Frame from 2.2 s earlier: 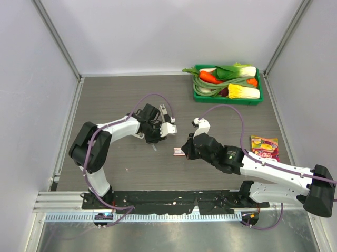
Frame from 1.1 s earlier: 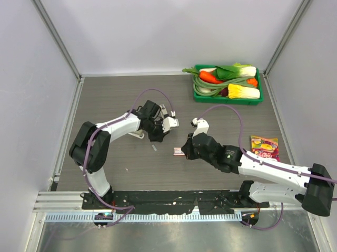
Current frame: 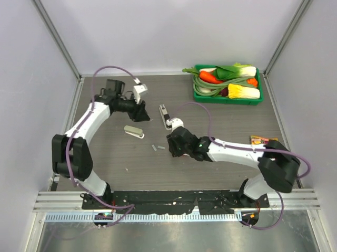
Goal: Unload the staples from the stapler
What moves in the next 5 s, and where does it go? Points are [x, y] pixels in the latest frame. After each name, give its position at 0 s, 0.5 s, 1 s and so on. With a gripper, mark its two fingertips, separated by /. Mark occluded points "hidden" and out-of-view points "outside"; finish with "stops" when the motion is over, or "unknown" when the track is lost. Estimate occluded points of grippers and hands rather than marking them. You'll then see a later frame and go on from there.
grey staple strip: [154, 148] hidden hidden hidden [153, 147] [149, 146] stops
grey staple strip: [161, 148] hidden hidden hidden hidden [154, 147] [154, 146] hidden hidden hidden hidden
robot's left gripper: [148, 115]/[151, 119] [137, 115]/[145, 124] [136, 116]/[144, 123] [133, 114]/[143, 121] [130, 114]/[141, 120] [138, 116]/[148, 123] [135, 124]/[145, 133] [133, 126]/[144, 137] [132, 124]/[144, 134] stops
robot's right gripper: [170, 150]/[175, 148] [160, 150]/[164, 145] [160, 153]/[168, 141] [160, 153]/[166, 145] [163, 150]/[163, 150] [159, 150]/[159, 150] [159, 146]/[163, 143] [157, 149]/[163, 145] [152, 149]/[159, 144] stops

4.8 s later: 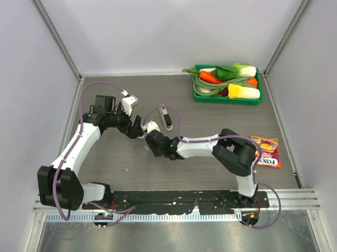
robot's left gripper: [132, 124]/[144, 133] [128, 122]/[140, 130] [126, 110]/[138, 121] [126, 105]/[134, 126] [137, 117]/[140, 130] [142, 120]/[144, 128] [144, 123]/[144, 130] [146, 123]/[147, 131] [146, 122]/[147, 127] stops
robot's right gripper: [154, 149]/[158, 146] [154, 147]/[156, 146] [155, 137]/[156, 137] [150, 136]/[151, 136] [147, 132]/[148, 132] [149, 133]/[150, 134] [151, 131]/[151, 132] [148, 129]/[149, 129] [148, 132]/[148, 133] stops

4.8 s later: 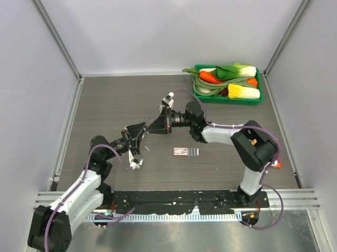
grey staple strip: [145, 130] [145, 131] hidden hidden [144, 149] [145, 150] [145, 151] [145, 152] hidden hidden hidden
robot's left gripper: [145, 124]/[146, 127] [146, 126]/[146, 128] [141, 126]/[141, 129] [142, 137]/[142, 140] [143, 148]/[143, 151] [143, 151]/[143, 154] [145, 151]/[144, 154] [145, 151]/[145, 154] stops
robot's right gripper: [146, 131]/[147, 131] [147, 131]/[147, 132] [158, 117]/[162, 118] [167, 126]/[170, 123] [152, 142]/[155, 135] [147, 146]/[150, 139] [146, 148]/[147, 140] [145, 150]/[146, 145] [144, 149]/[144, 147] [144, 148]/[145, 146] [146, 152]/[149, 143]

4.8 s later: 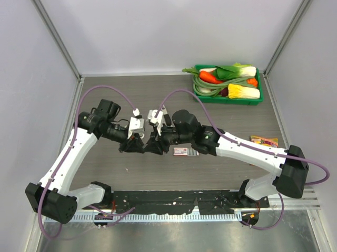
grey staple strip: hidden hidden [146, 151] [145, 152] [145, 152] hidden hidden [158, 145] hidden hidden hidden
robot's left gripper: [145, 149]/[145, 152] [146, 149]/[145, 152] [146, 149]/[145, 152] [145, 150]/[145, 153] [145, 150]/[145, 153] [145, 150]/[145, 153] [145, 150]/[145, 153] [144, 133]/[146, 145] [153, 116]/[157, 125] [158, 125]/[163, 132] [156, 130]/[161, 136]
robot's right gripper: [144, 150]/[146, 145] [147, 151]/[150, 140] [145, 153]/[149, 140] [146, 147]/[146, 146] [145, 151]/[147, 143] [144, 151]/[145, 146] [144, 149]/[145, 147] [159, 147]/[160, 144] [184, 140]/[186, 139] [192, 147]/[195, 147] [190, 148]/[192, 148]

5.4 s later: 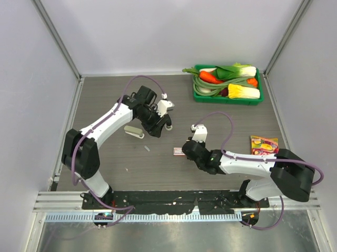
robot's left gripper: [155, 130]/[160, 136] [155, 130]/[160, 136] [155, 130]/[160, 136] [155, 130]/[160, 136] [155, 130]/[160, 136] [155, 130]/[160, 136] [155, 129]/[160, 136] [148, 132]/[153, 139] [135, 129]/[139, 137] [143, 140]/[141, 151] [150, 145]/[146, 153]
robot's right gripper: [189, 148]/[191, 148] [190, 149]/[192, 149] [190, 150]/[192, 150] [189, 150]/[191, 149] [187, 151]/[191, 150] [187, 153]/[192, 152] [185, 148]/[188, 148] [174, 144]/[179, 143] [164, 144]/[171, 141] [185, 130]/[193, 129] [193, 128]/[200, 127]

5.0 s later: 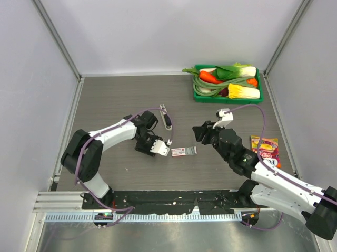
grey staple strip: hidden hidden hidden hidden hidden hidden [173, 110] [177, 111] [179, 113] [180, 115] [185, 119]
robot's left gripper: [150, 146]/[146, 153] [151, 147]/[147, 153] [152, 148]/[150, 151] [151, 148]/[149, 151] [150, 149]/[150, 151] [169, 110]/[170, 112] [176, 103]/[177, 104] [179, 105]/[179, 106] [182, 108]/[182, 109] [182, 108]/[182, 109] [164, 98]/[169, 101]
robot's right gripper: [194, 127]/[201, 126] [197, 126]/[203, 125] [197, 126]/[203, 126] [198, 127]/[203, 127] [198, 127]/[202, 127] [192, 128]/[199, 127] [184, 117]/[188, 113] [178, 116]/[181, 112] [178, 114]/[180, 111] [178, 113]/[179, 112] [187, 124]/[189, 124]

